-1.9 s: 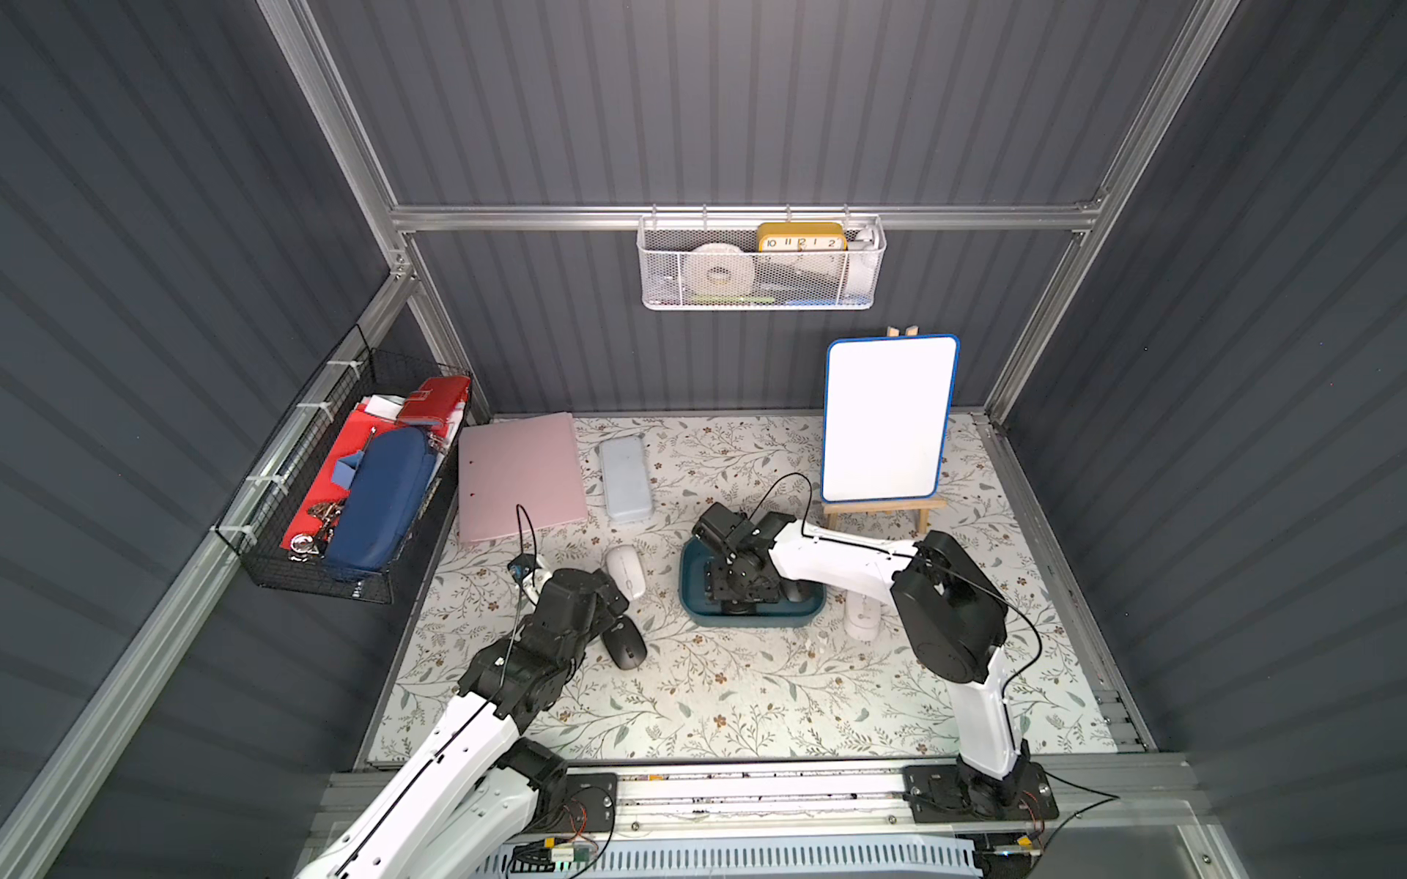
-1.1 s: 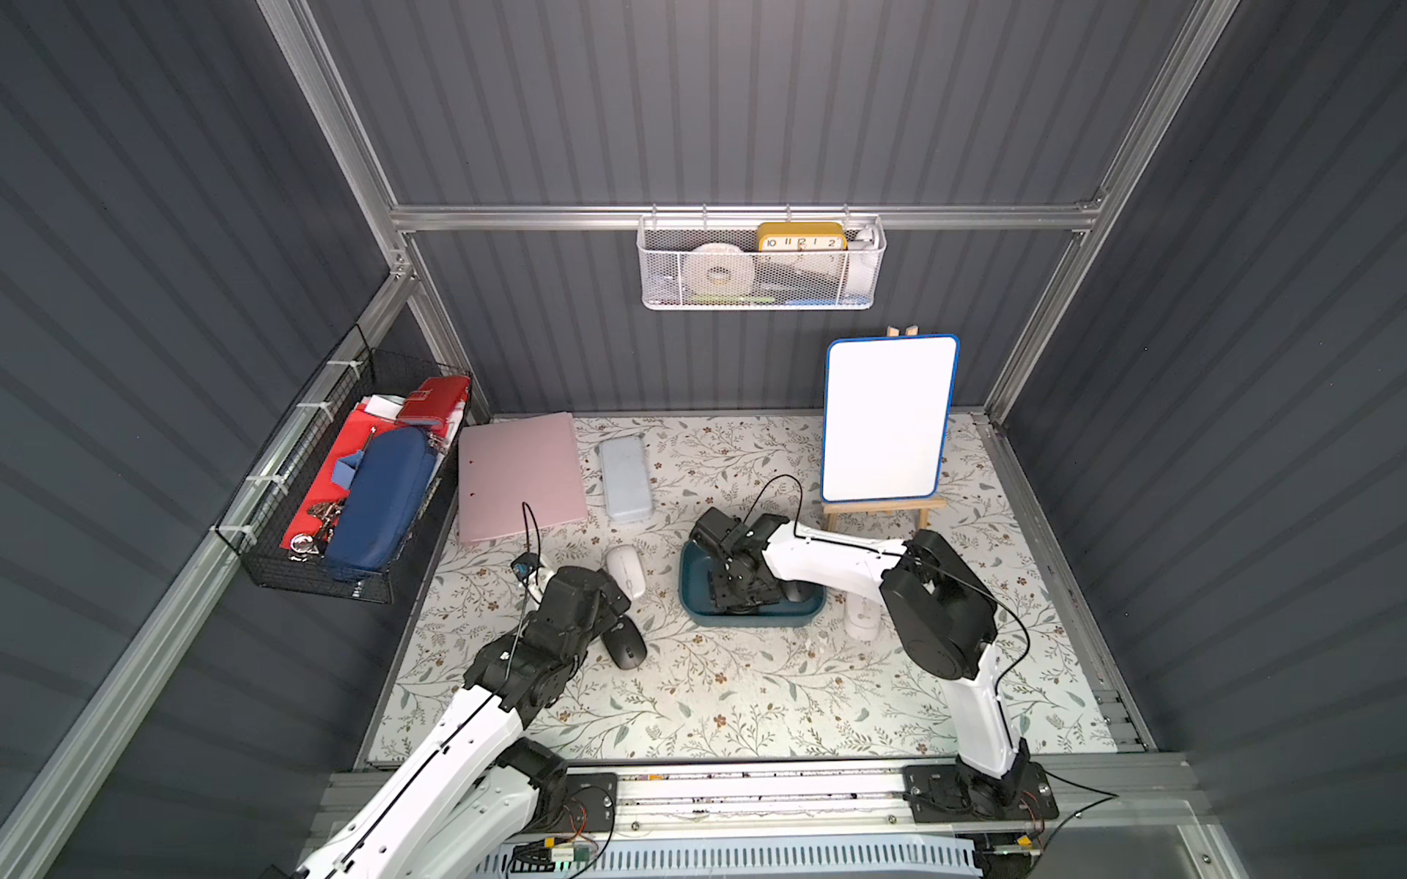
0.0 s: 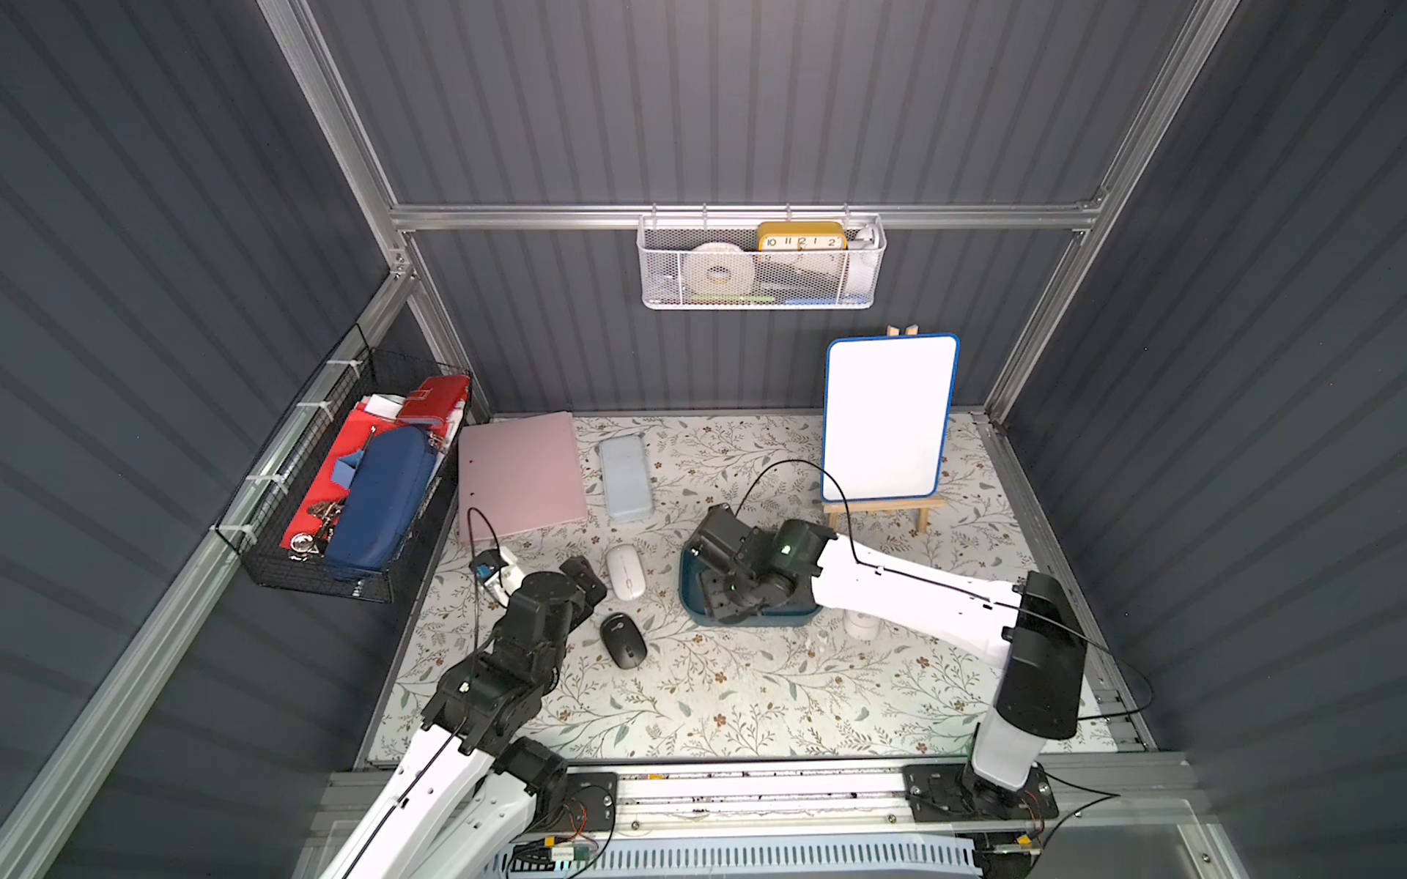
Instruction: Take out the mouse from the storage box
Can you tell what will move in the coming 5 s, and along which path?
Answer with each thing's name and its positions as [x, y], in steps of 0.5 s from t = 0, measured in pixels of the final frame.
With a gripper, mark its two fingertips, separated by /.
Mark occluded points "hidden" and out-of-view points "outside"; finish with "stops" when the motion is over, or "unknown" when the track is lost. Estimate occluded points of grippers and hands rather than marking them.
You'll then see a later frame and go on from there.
robot's left gripper: [532, 600]/[579, 560] [511, 606]/[558, 563] [502, 607]/[547, 561] [502, 607]/[547, 562] [533, 583]/[579, 542] [684, 546]/[734, 530] [755, 562]/[804, 555] [769, 569]/[817, 565] [756, 569]/[795, 567] [760, 583]/[811, 581] [763, 581]/[799, 576]
robot's right gripper: [705, 601]/[739, 589] [669, 688]/[697, 662] [670, 713]/[696, 684] [667, 713]/[695, 683] [694, 659]/[731, 626] [822, 584]/[869, 579] [853, 585]/[900, 589] [856, 586]/[901, 592] [851, 590]/[896, 596] stops

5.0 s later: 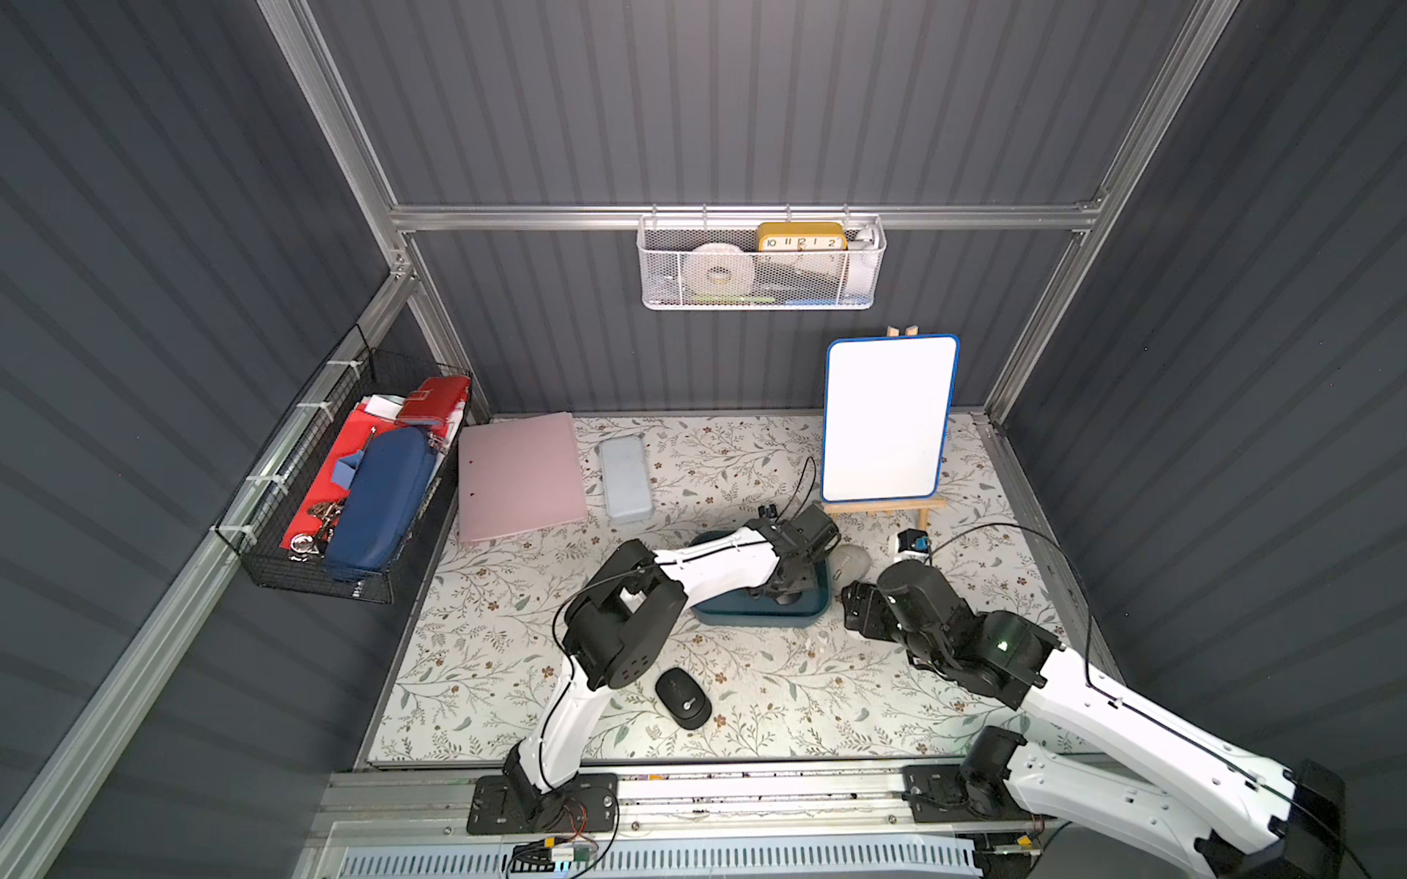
dark grey computer mouse: [791, 578] [780, 574] hidden hidden hidden hidden [794, 692] stops
robot's left gripper: [763, 581]/[799, 576] [753, 575]/[786, 570] [764, 583]/[800, 582] [781, 644]/[817, 656] [782, 674]/[816, 691] [779, 680]/[818, 703] [757, 633]/[816, 656] [615, 531]/[678, 516] [534, 529]/[588, 506] [493, 554]/[544, 532] [506, 536]/[556, 519]
robot's right gripper: [843, 592]/[887, 597] [844, 592]/[888, 597] [856, 587]/[900, 595] [875, 584]/[920, 594] [893, 585]/[938, 598] [898, 584]/[944, 598] [909, 581]/[956, 595] [919, 546]/[986, 561] [934, 529]/[1000, 545] [952, 545]/[1012, 565] [934, 534]/[992, 551]

